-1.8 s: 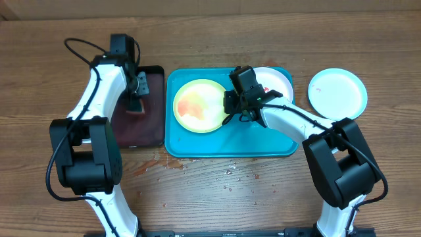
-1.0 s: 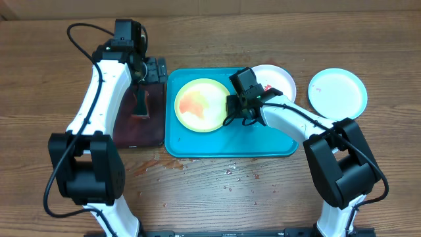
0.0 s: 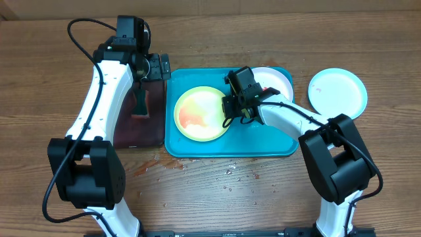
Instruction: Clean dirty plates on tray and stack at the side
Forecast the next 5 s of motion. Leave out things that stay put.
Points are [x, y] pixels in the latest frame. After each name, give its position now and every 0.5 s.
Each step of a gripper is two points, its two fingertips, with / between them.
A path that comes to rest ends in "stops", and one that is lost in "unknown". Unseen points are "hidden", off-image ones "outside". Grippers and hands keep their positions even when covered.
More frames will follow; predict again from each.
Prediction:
yellow plate: [202, 113] [219, 91] [228, 76] [222, 72] [212, 75] [208, 69] [205, 79] [205, 82] [224, 90] [267, 66] [319, 66]
robot's left gripper: [135, 75]/[166, 70] [130, 67]/[162, 62] [125, 59]/[159, 54] [121, 57]/[155, 51] [94, 59]/[127, 49] [93, 59]/[127, 50] [94, 60]/[128, 50] [94, 61]/[128, 51] [97, 64]/[131, 55] [119, 63]/[152, 56] [172, 72]/[202, 75]
robot's right gripper: [231, 105]/[231, 105] [241, 80]/[241, 80] [249, 68]/[249, 68] [240, 62]/[240, 62] [229, 66]/[229, 66] [224, 60]/[224, 60] [221, 64]/[221, 64] [219, 67]/[219, 67] [240, 72]/[240, 72] [277, 56]/[277, 56] [366, 73]/[366, 73]

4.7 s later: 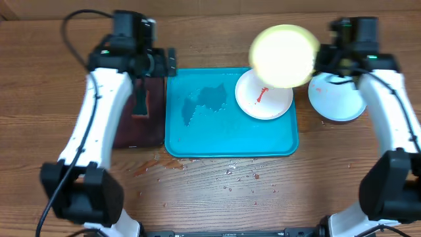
yellow plate: [284, 56] [341, 73] [340, 81] [339, 88] [338, 94] stops
white plate: [264, 93] [264, 93] [264, 93] [264, 93] [264, 93] [264, 93] [260, 93] [250, 93] [226, 107] [222, 109] [222, 109]
robot's left gripper: [144, 65]/[176, 64] [182, 73]/[213, 78] [186, 72]/[216, 79] [186, 70]/[216, 77] [187, 70]/[217, 76] [186, 70]/[216, 77] [186, 71]/[216, 77] [186, 71]/[216, 77] [161, 75]/[191, 78] [142, 80]/[172, 81] [132, 104]/[161, 102]
robot's right gripper: [321, 58]/[321, 58] [375, 83]/[375, 83] [375, 90]/[381, 94] [359, 88]/[369, 95] [279, 81]/[302, 88] [263, 103]/[289, 114] [269, 105]/[284, 112] [275, 107]/[275, 107] [253, 111]/[253, 111] [245, 110]/[261, 110] [249, 90]/[271, 91]

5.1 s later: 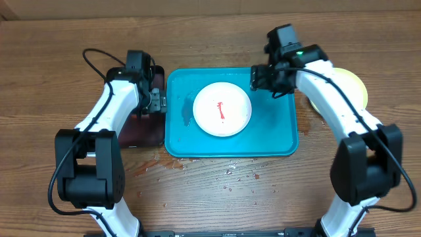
robot's left gripper: [133, 108]/[161, 107] [131, 115]/[156, 111] [137, 114]/[155, 111] [139, 113]/[152, 111] [146, 111]/[146, 111] [139, 114]/[153, 111] [134, 103]/[152, 100] [134, 97]/[153, 94] [140, 100]/[151, 97] [144, 99]/[145, 99] [141, 91]/[141, 91]

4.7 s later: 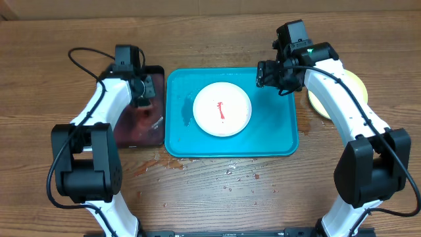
white plate: [222, 109] [222, 109] [222, 109] [222, 109] [222, 109] [222, 109] [223, 109] [222, 105] [218, 105] [215, 105] [213, 106]
green and pink sponge: [143, 97] [142, 98] [140, 98] [145, 92] [178, 87] [200, 93] [212, 102] [216, 104] [216, 104] [209, 107] [208, 109]
robot's left gripper: [143, 91]/[143, 91] [141, 93]/[141, 93] [139, 93]/[139, 93] [141, 90]/[141, 90] [181, 72]/[181, 72] [207, 87]/[207, 87] [217, 96]/[217, 96] [219, 99]/[219, 99] [220, 98]/[220, 98] [210, 101]/[210, 101] [204, 102]/[204, 102]
robot's right gripper: [258, 81]/[282, 83] [255, 80]/[285, 83] [255, 80]/[285, 83] [255, 83]/[285, 85] [248, 98]/[275, 98] [251, 98]/[266, 98] [252, 103]/[258, 102] [251, 103]/[251, 103] [245, 103]/[245, 103] stops

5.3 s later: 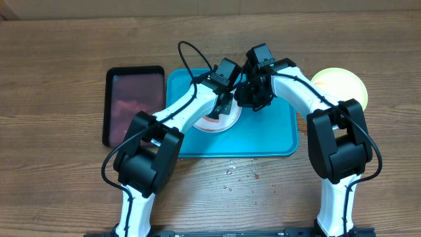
green and pink sponge: [216, 109] [217, 105] [216, 106] [215, 107] [211, 103] [206, 99] [211, 99] [219, 101] [212, 100] [196, 99] [204, 103]
robot's left gripper: [214, 104]/[215, 104] [214, 99]/[214, 99] [196, 100]/[196, 100] [211, 105]/[211, 105] [215, 96]/[215, 96] [200, 94]/[200, 94] [200, 101]/[201, 101] [213, 97]/[213, 97] [211, 96]/[211, 96] [184, 99]/[184, 99] [199, 100]/[199, 100]

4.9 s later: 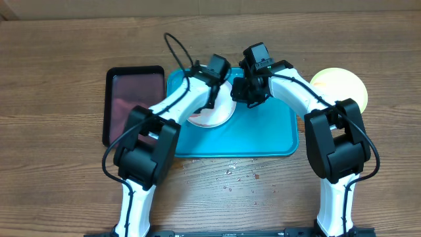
green and pink sponge: [201, 104] [213, 98] [208, 98] [195, 98] [165, 86] [137, 98] [134, 114] stops
robot's left gripper: [193, 101]/[193, 101] [212, 92]/[213, 92] [202, 97]/[202, 97] [195, 99]/[195, 99] [162, 67]/[162, 67] [125, 97]/[125, 97] [120, 109]/[139, 104] [125, 82]/[149, 77] [130, 78]/[155, 73] stops
robot's right gripper: [237, 97]/[237, 97] [238, 97]/[238, 97] [238, 97]/[238, 97] [238, 97]/[238, 97] [242, 95]/[242, 95] [242, 95]/[242, 95] [242, 96]/[242, 96] [242, 97]/[247, 98] [236, 97]/[242, 97] [237, 94]/[243, 94] [240, 94]/[240, 94]

